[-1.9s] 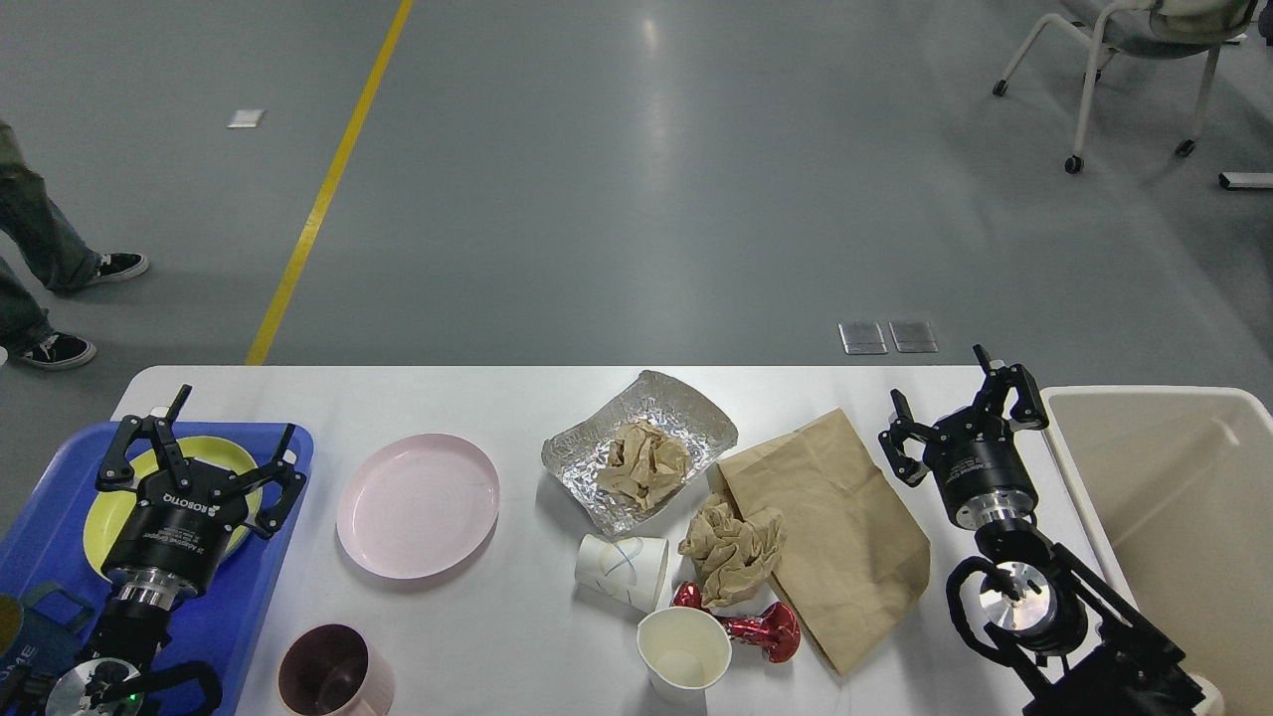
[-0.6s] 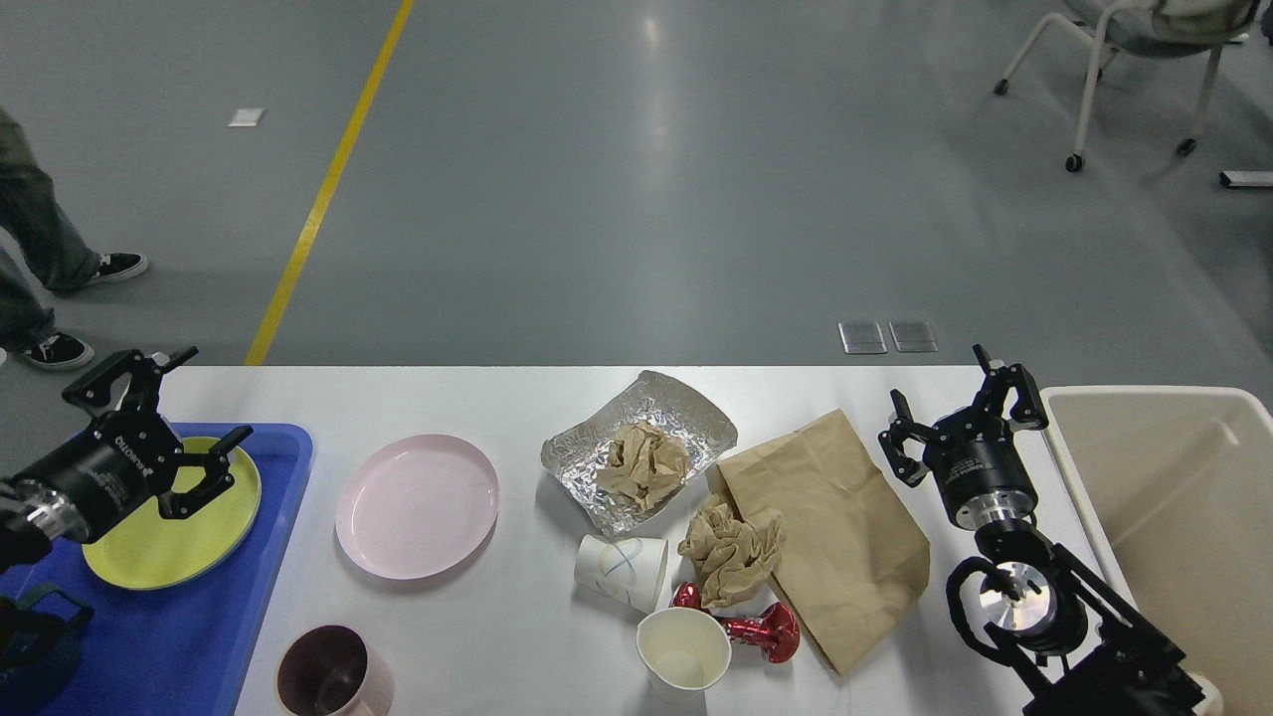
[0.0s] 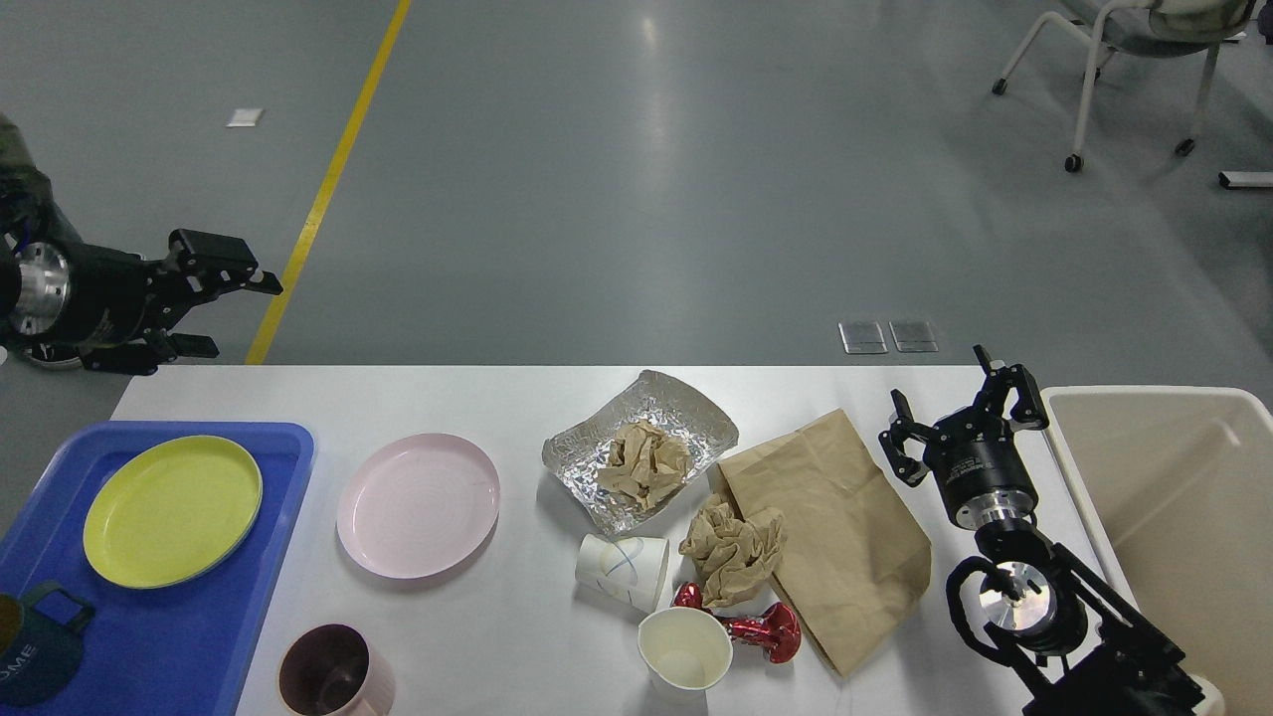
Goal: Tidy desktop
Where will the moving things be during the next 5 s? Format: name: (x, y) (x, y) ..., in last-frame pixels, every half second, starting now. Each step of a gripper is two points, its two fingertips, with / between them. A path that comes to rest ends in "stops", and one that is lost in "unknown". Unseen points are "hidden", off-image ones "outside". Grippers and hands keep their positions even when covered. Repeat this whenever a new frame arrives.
robot's left gripper: (269, 284)/(218, 347) (432, 295)/(331, 279) (441, 247)/(312, 259) (387, 285)/(259, 312) (339, 315)/(206, 321) (320, 484)/(205, 494) (310, 618)/(219, 603) (327, 658)/(249, 636) (318, 659)/(269, 645) (324, 644)/(292, 639) (294, 659)/(294, 659)

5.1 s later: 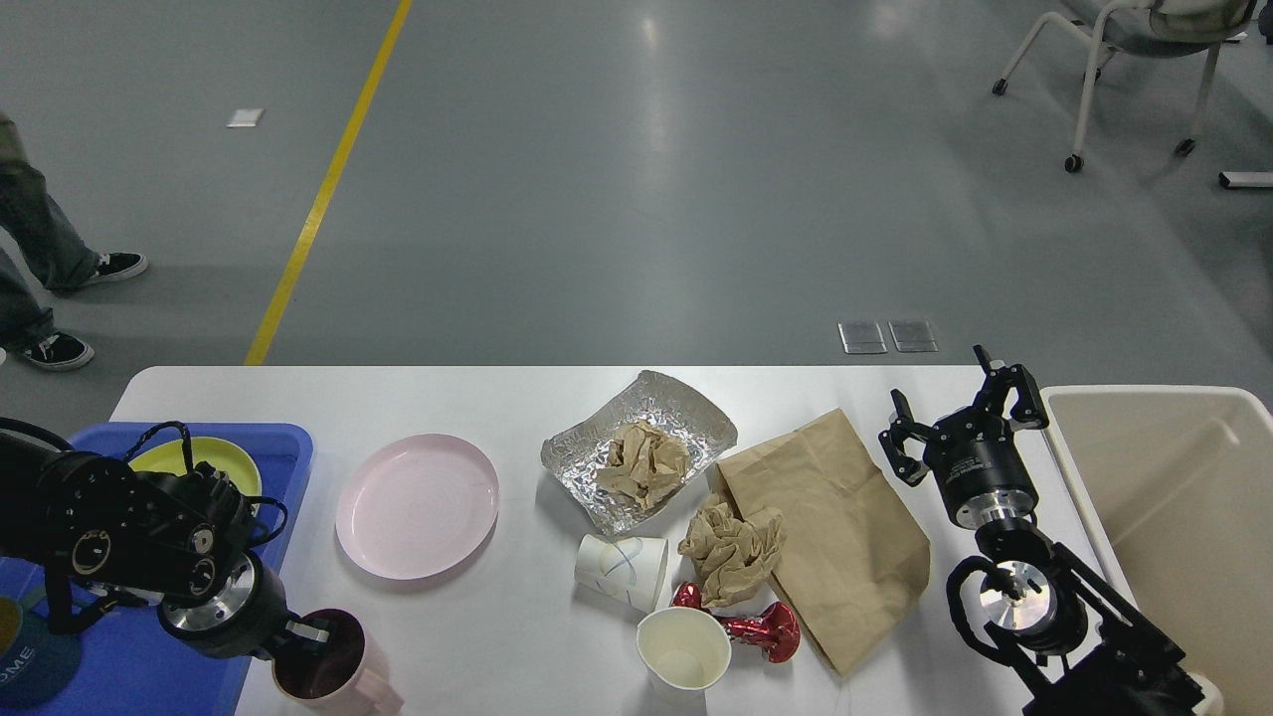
pink mug: (334, 666) (319, 613) (318, 413) (400, 381) (243, 413) (160, 506) (145, 613) (148, 629) (159, 630) stops
robot's left gripper: (290, 657)/(290, 657) (274, 609)/(274, 609) (243, 412)/(243, 412) (350, 384)/(350, 384) (199, 395)/(199, 395) (70, 540)/(70, 540) (89, 624)/(89, 624) (91, 641)/(90, 642) (113, 643)/(99, 647) (145, 605)/(48, 636) (89, 580)/outside

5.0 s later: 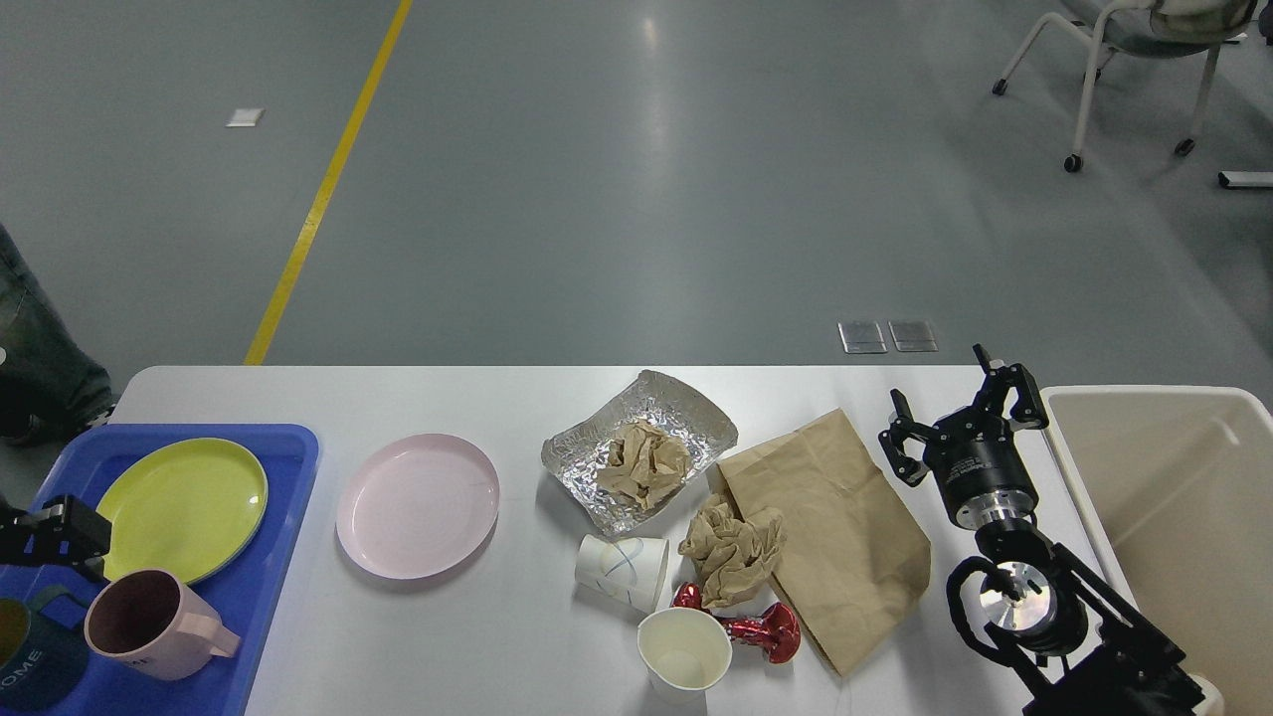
robot's left gripper: (89, 583)/outside (141, 348)/(9, 350) (361, 271)/(230, 279) (367, 299)/(247, 308) (403, 349)/(316, 378) (377, 468)/(309, 522) (387, 494)/(332, 552) (375, 519)/(326, 575) (377, 539)/(347, 574) (379, 556)/(360, 579) (373, 579)/(373, 579)

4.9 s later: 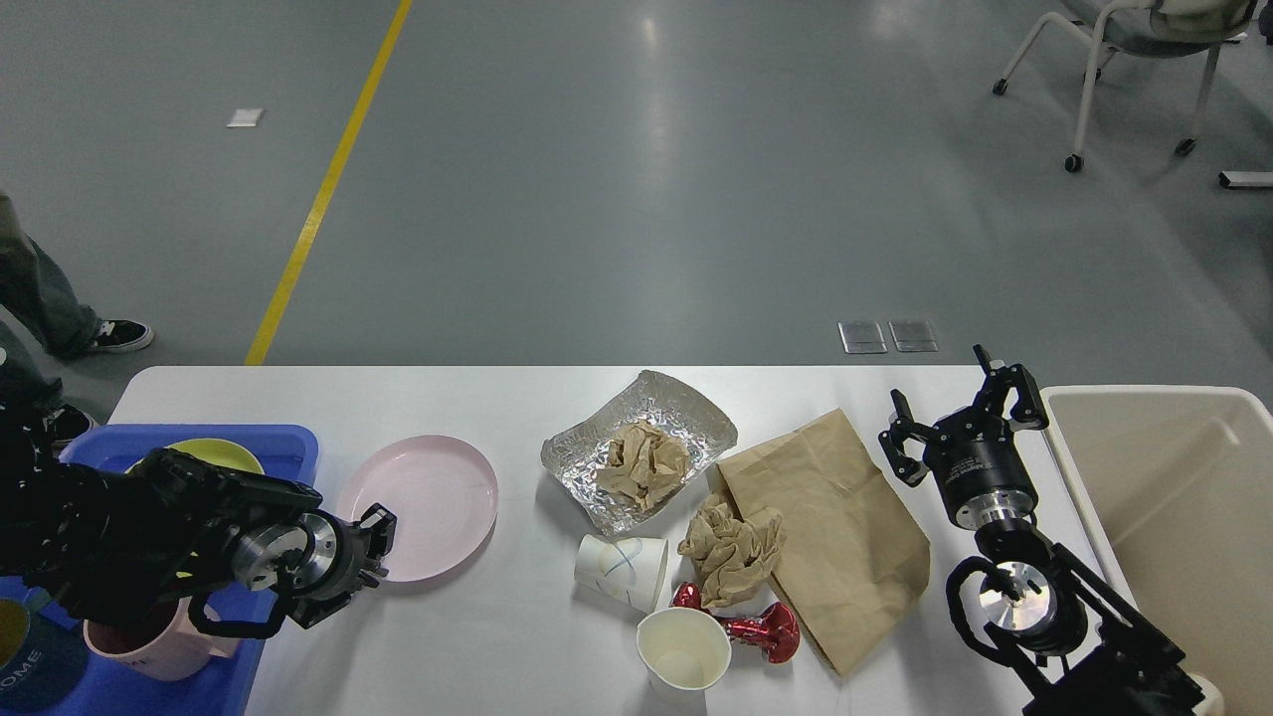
pink plate: (418, 509) (437, 518) (396, 480) (402, 420) (387, 401) (239, 371) (121, 412) (133, 463) (145, 492) (162, 500) (173, 509)
robot's left gripper: (369, 577)/(369, 577) (383, 583)/(383, 583) (315, 537)/(315, 537) (259, 386)/(259, 386) (313, 389)/(313, 389) (107, 324)/(107, 324) (9, 456)/(9, 456) (37, 524)/(37, 524) (38, 534)/(38, 534) (79, 528)/(54, 543) (96, 488)/(17, 535)

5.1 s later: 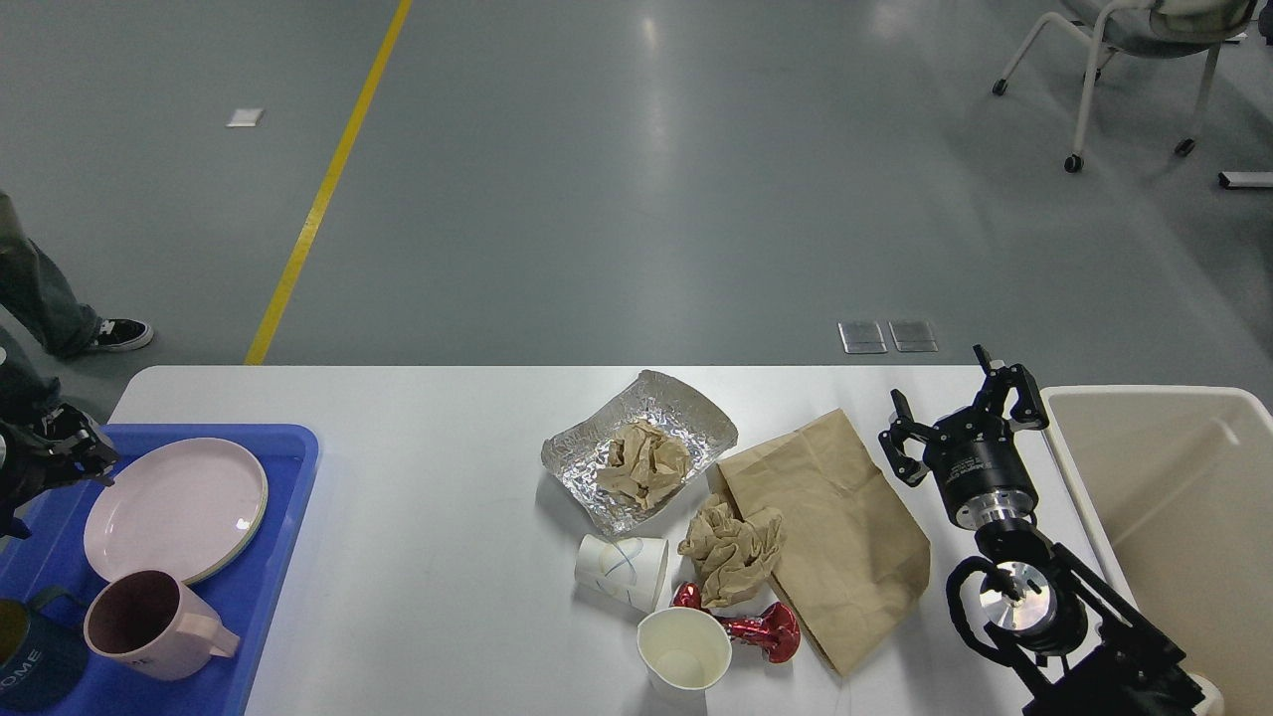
robot's left gripper: (96, 480)/(16, 529) (102, 392)/(18, 443) (162, 208)/(83, 267) outside/(119, 83) (206, 25)/(270, 121) (289, 270)/(361, 321) (251, 292)/(332, 336) (265, 339)/(344, 384) (282, 352)/(360, 396) (268, 357)/(349, 398) (264, 351)/(345, 390)

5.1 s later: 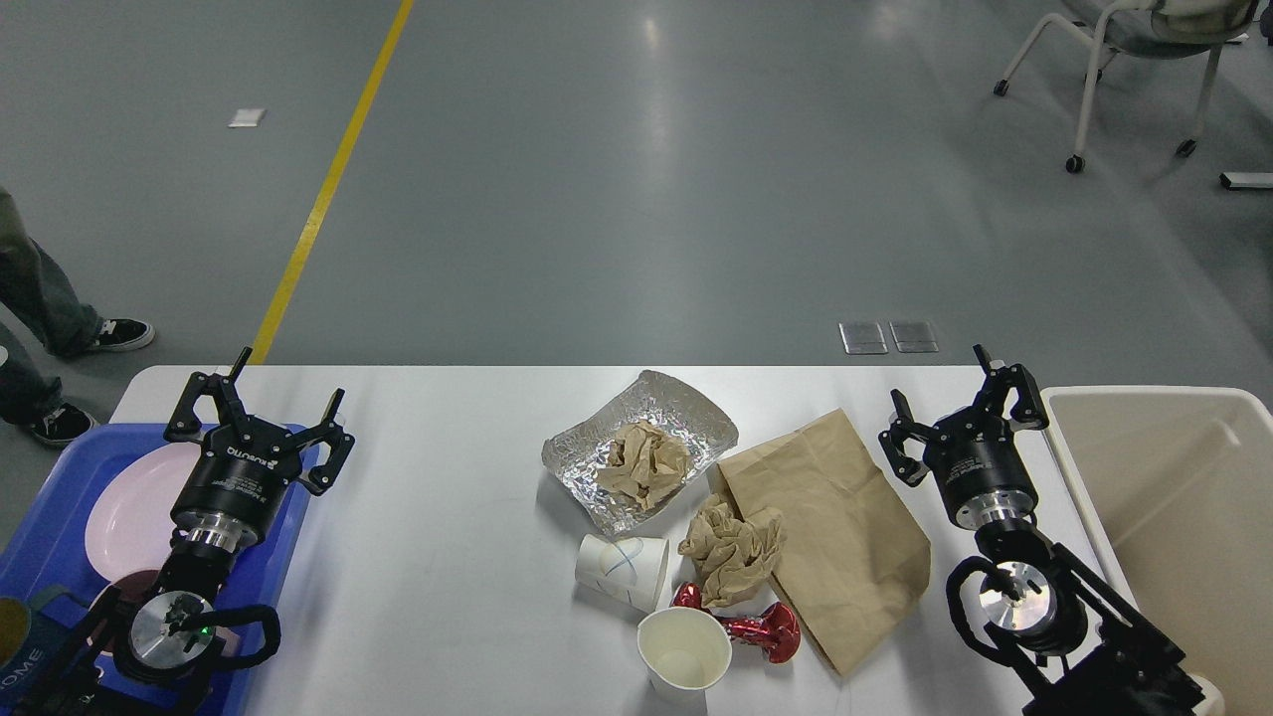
robot's right gripper: (976, 346)/(902, 387) (976, 346)/(902, 387) (976, 346)/(902, 387) (981, 347)/(906, 387) (1016, 335)/(935, 370) (1014, 359)/(935, 394) (996, 351)/(917, 387) (1053, 319)/(988, 375) (945, 293)/(973, 356) (866, 354)/(954, 384) (861, 440)/(981, 431)

